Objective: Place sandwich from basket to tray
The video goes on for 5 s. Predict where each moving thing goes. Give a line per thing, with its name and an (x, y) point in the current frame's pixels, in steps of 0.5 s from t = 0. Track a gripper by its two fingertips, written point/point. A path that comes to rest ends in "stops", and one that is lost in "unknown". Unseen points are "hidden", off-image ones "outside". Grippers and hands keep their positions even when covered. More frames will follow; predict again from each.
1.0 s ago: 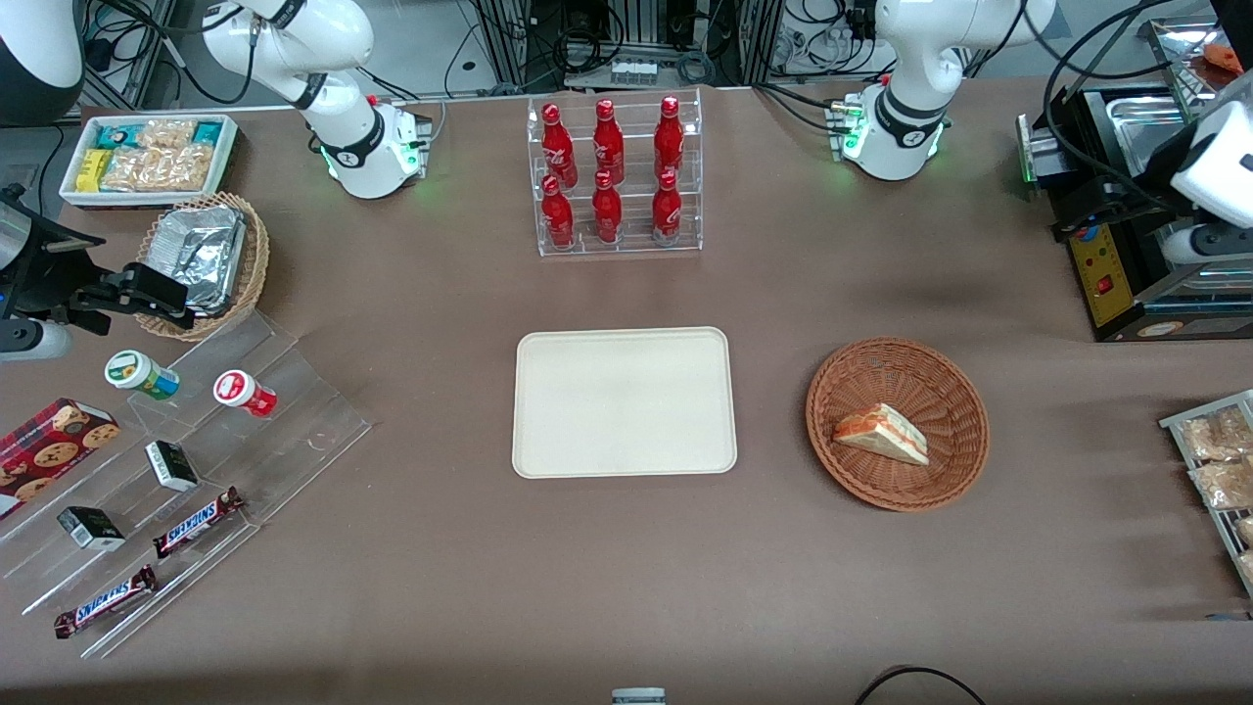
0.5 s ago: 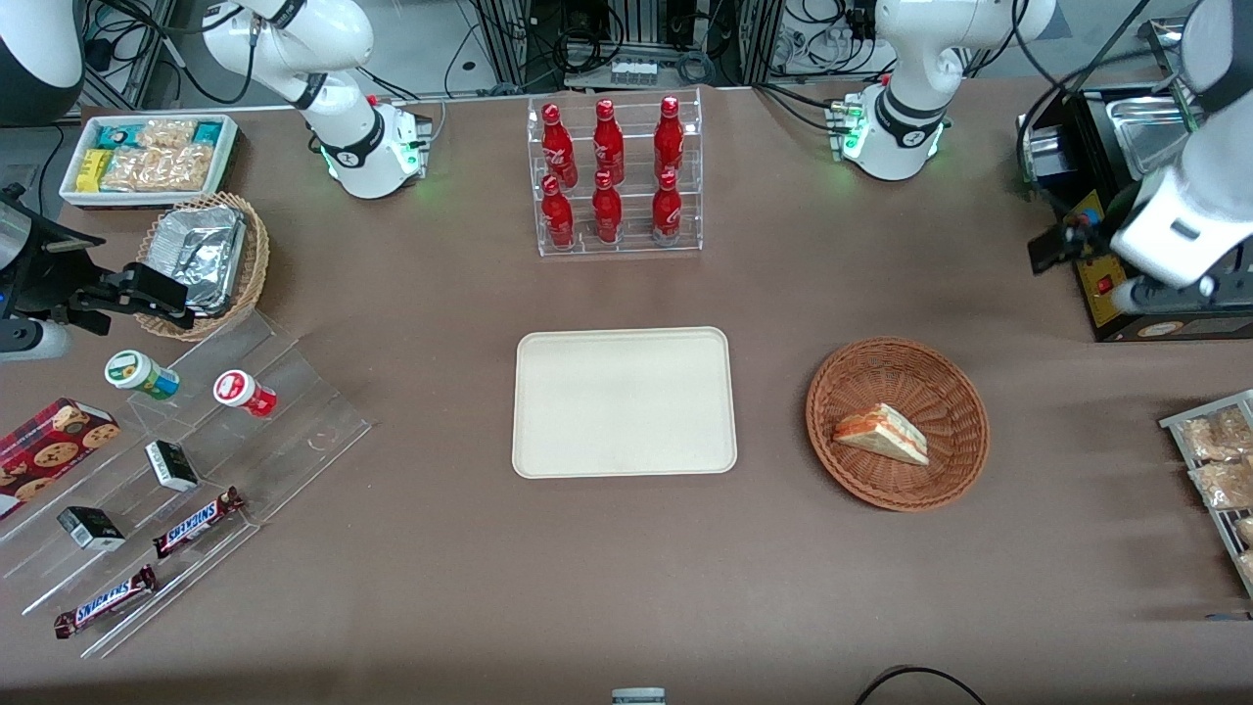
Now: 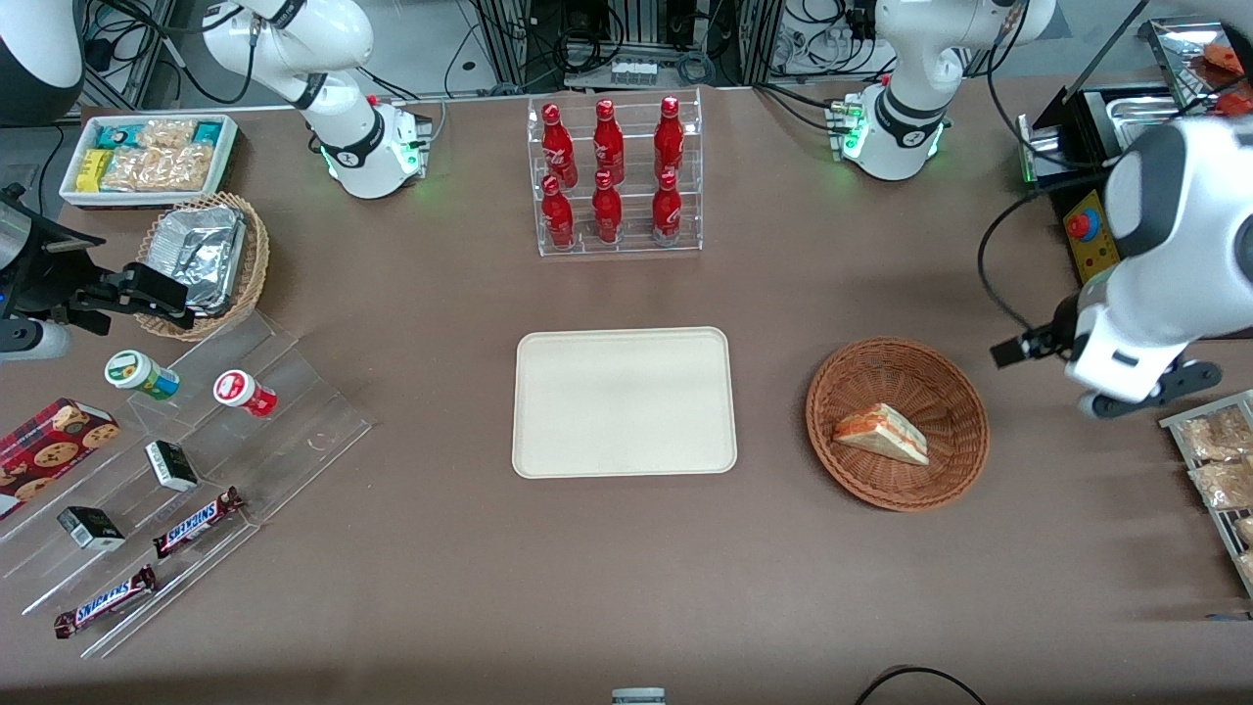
triangular sandwich: (883, 433) (883, 433) (883, 433) (883, 433) (883, 433) (884, 433) (888, 421) (893, 401) hidden hidden (679, 408)
gripper: (1002, 358)/(1068, 335) (958, 426)/(995, 381) (897, 451)/(917, 400) (886, 459)/(902, 408) (878, 457)/(892, 406) (880, 445)/(886, 421) (893, 421)/(897, 412) (883, 395)/(888, 387) (790, 381)/(797, 375) (724, 393)/(732, 389) (665, 384)/(673, 382)

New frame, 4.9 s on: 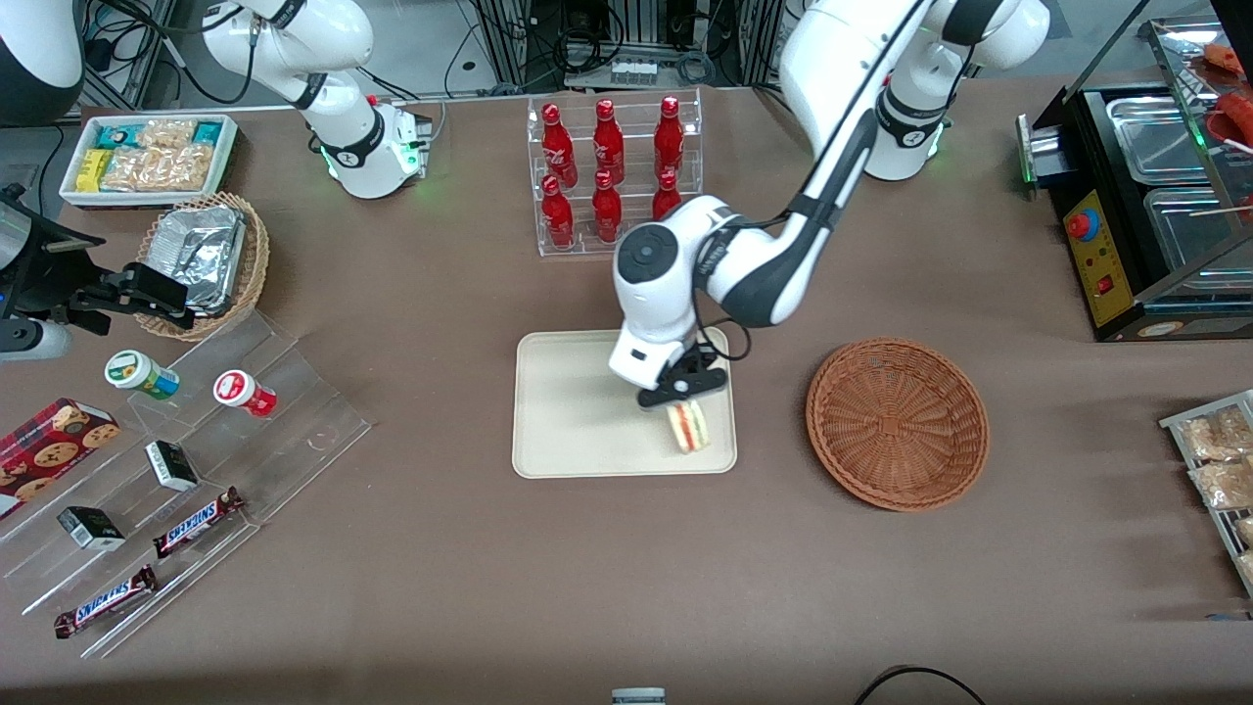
triangular sandwich: (683, 411) (656, 393) stops
gripper: (673, 389)/(681, 386) (642, 362)/(651, 362) (639, 362)/(647, 362) (646, 370)/(656, 370) (617, 379)/(664, 375) (693, 360)/(756, 340) (841, 364)/(903, 326) (1019, 345)/(1091, 306) (1123, 315)/(1194, 287) (1073, 282)/(1155, 276) (1074, 281)/(1159, 276)

